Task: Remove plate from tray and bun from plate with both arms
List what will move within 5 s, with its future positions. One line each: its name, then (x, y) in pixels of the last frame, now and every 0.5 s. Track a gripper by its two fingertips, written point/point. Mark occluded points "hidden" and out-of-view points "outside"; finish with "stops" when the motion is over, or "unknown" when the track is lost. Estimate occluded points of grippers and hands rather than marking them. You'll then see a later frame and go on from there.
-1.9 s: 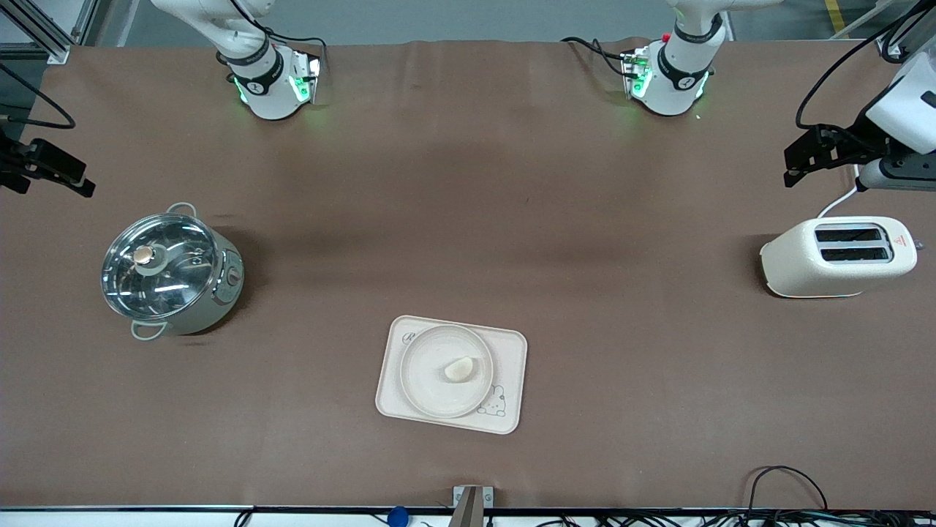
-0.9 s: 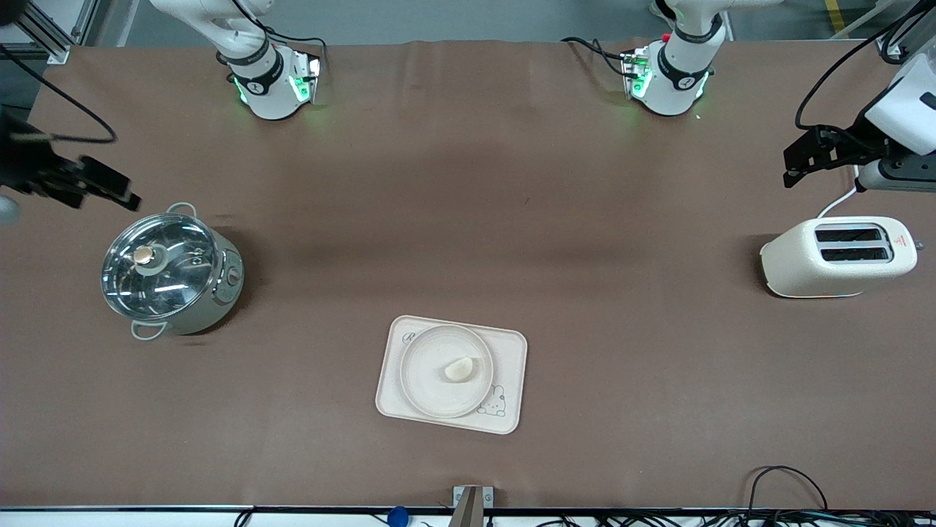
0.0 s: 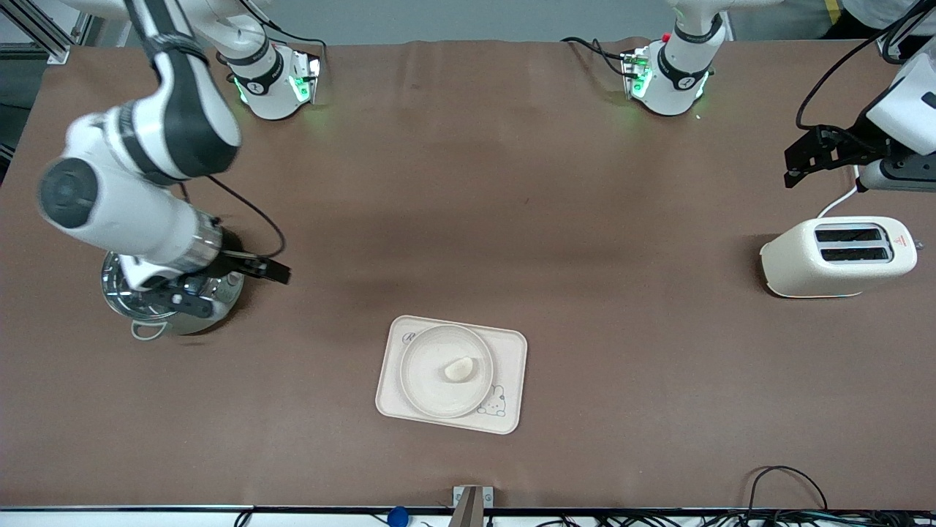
round cream plate: (446, 370) (446, 370) (446, 370) (446, 370) (446, 370) (446, 374) (448, 381) (461, 383) (468, 344) (463, 286) (465, 275)
small white bun: (459, 369) (459, 369) (459, 369) (459, 369) (459, 369) (460, 373) (462, 381) (474, 383) (480, 344) (474, 284) (475, 273)
robot's left gripper: (790, 183)/(855, 187) (790, 183)/(855, 187) (789, 184)/(854, 188) (789, 184)/(855, 188) (789, 184)/(854, 188) (790, 184)/(855, 188) (791, 184)/(856, 188) (789, 188)/(854, 192) (752, 211)/(812, 216) (664, 236)/(717, 235) (586, 266)/(631, 253)
robot's right gripper: (243, 267)/(286, 279) (321, 305)/(358, 319) (367, 333)/(401, 349) (393, 347)/(417, 358) (397, 354)/(412, 361) (405, 359)/(406, 360) (405, 361)/(406, 362) (412, 370)/(413, 370) (429, 329)/(430, 330) (422, 272)/(423, 272) (425, 263)/(427, 264)

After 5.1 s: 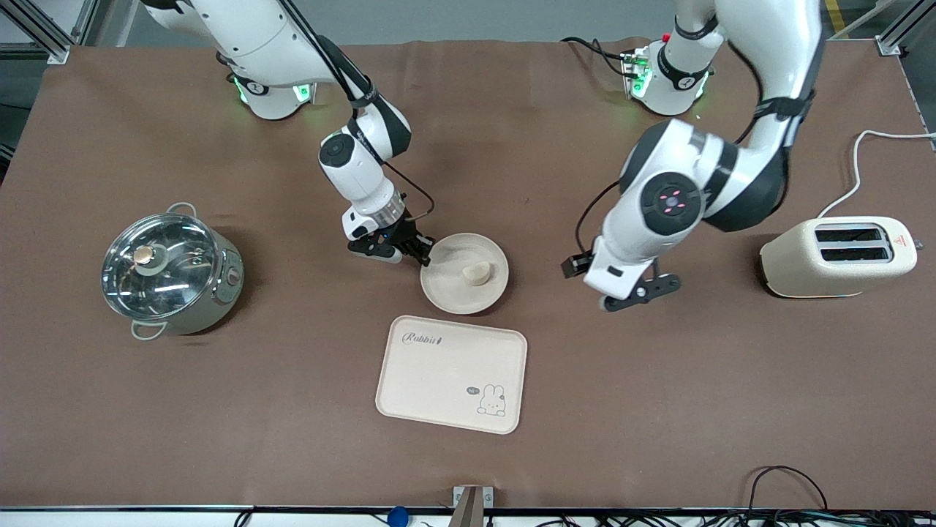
small white bun: (475, 272) (475, 272) (475, 272) hidden hidden hidden hidden hidden hidden (658, 318) (658, 318)
robot's left gripper: (574, 271)/(617, 256) (524, 286)/(559, 263) (489, 295)/(517, 268) (466, 295)/(488, 266) (461, 289)/(479, 258) (468, 288)/(483, 262) (476, 277)/(483, 264) (527, 299)/(535, 284) (621, 324)/(630, 309) (651, 329)/(663, 311) (653, 343)/(680, 313)
robot's right gripper: (426, 263)/(427, 264) (426, 262)/(428, 262) (420, 258)/(442, 263) (356, 259)/(388, 274) (210, 261)/(245, 278) (67, 243)/(115, 251) (4, 187)/(67, 195) (18, 173)/(80, 181) (18, 173)/(80, 180) (43, 175)/(106, 179) (36, 167)/(97, 173)

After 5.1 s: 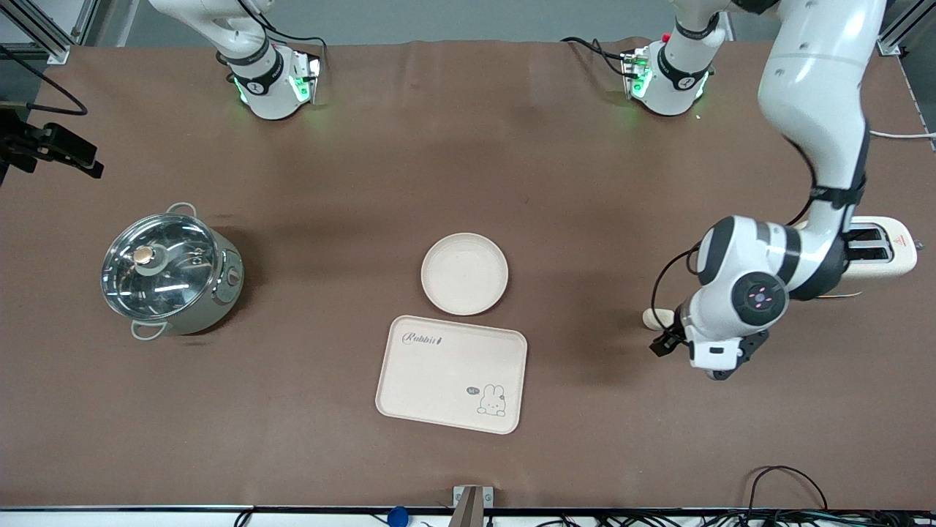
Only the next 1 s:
robot's left gripper: (659, 343)/(688, 314) (723, 311)/(769, 288) (764, 245)/(827, 235)

